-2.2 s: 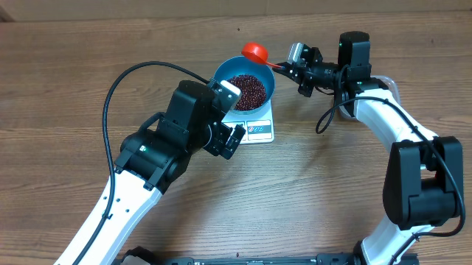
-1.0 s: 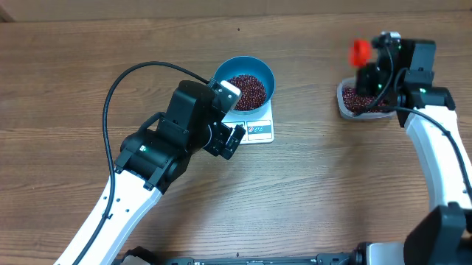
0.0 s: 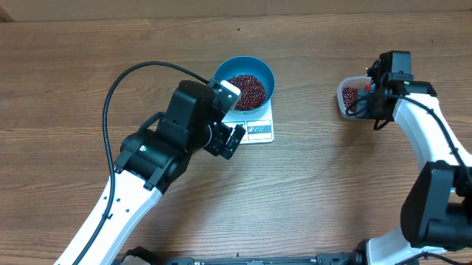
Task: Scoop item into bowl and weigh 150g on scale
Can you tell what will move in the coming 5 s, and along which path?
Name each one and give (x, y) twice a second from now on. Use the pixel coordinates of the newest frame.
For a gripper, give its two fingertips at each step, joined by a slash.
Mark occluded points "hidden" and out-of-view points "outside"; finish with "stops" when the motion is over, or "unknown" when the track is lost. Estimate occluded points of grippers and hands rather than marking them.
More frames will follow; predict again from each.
red scoop with blue handle: (368, 93) (360, 95) (364, 102) (370, 97) (366, 89) (335, 78) (289, 67) (268, 65) stops
robot's right gripper: (366, 109)/(366, 109) (353, 111)/(353, 111) (359, 114)/(359, 114) (368, 103)/(368, 103) (369, 97)/(369, 97) (329, 90)/(329, 90) (285, 75)/(285, 75) (275, 79)/(275, 79) stops

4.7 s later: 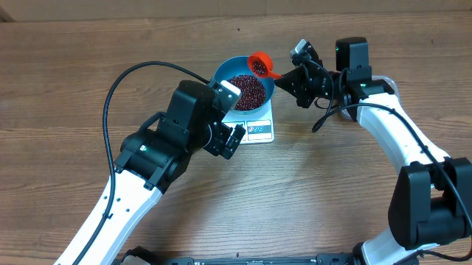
red scoop with blue handle: (267, 68) (269, 68) (272, 64) (269, 66) (269, 67) (269, 70) (269, 71) (269, 71) (268, 71) (268, 72) (256, 83)
robot's right gripper: (277, 81)/(277, 81) (279, 80)/(279, 80) (279, 76)/(279, 76) (278, 79)/(278, 79) (278, 79)/(278, 79) (278, 82)/(278, 82) (278, 82)/(278, 82) (277, 83)/(277, 83) (277, 83)/(277, 83) (277, 84)/(277, 84) (261, 94)/(261, 94)

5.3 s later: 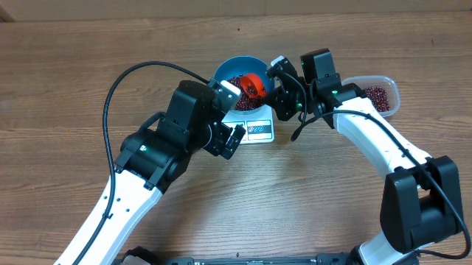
red scoop with blue handle: (257, 88) (263, 84) (260, 82) (259, 88) (256, 87) (252, 86) (244, 94) (249, 84) (254, 80) stops
robot's right gripper: (266, 100)/(266, 100) (269, 95)/(269, 95) (265, 96)/(265, 96) (258, 93)/(266, 90) (260, 82)/(260, 82) (259, 86)/(260, 86) (241, 95)/(242, 94) (259, 79)/(259, 79) stops

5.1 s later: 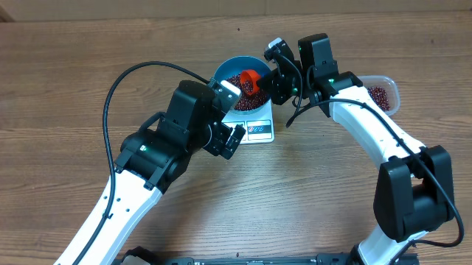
red scoop with blue handle: (255, 82) (255, 83) (263, 70) (339, 63) (380, 83) (373, 87) (365, 92) (353, 98) (355, 107) stops
robot's right gripper: (260, 82)/(260, 81) (260, 83)/(260, 82) (274, 72)/(274, 72) (354, 66)/(354, 66) (393, 89)/(393, 89) (385, 90)/(385, 90) (368, 93)/(368, 93) (348, 104)/(379, 119) (355, 110)/(390, 123) (359, 109)/(398, 117) (359, 109)/(398, 117)

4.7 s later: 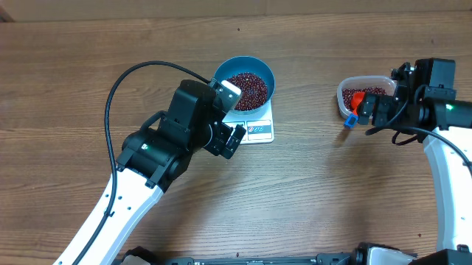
robot's left gripper: (205, 106)/(240, 129) (205, 106)/(240, 129) (212, 106)/(246, 127) (218, 109)/(253, 125) (218, 109)/(253, 125) (212, 126)/(248, 134) (214, 139)/(248, 143) stops

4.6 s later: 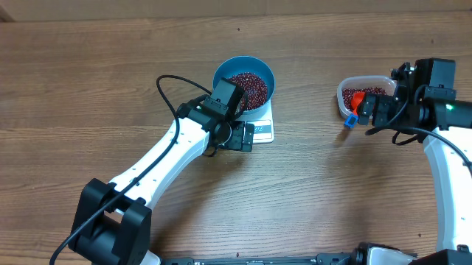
robot's left gripper: (213, 138)/(248, 141) (214, 136)/(248, 140) (214, 135)/(249, 139) (214, 135)/(249, 139) (217, 126)/(252, 130) (207, 96)/(246, 109) (150, 88)/(196, 97) (119, 122)/(163, 127) (113, 146)/(155, 147) (125, 154)/(164, 156) (128, 153)/(168, 156)

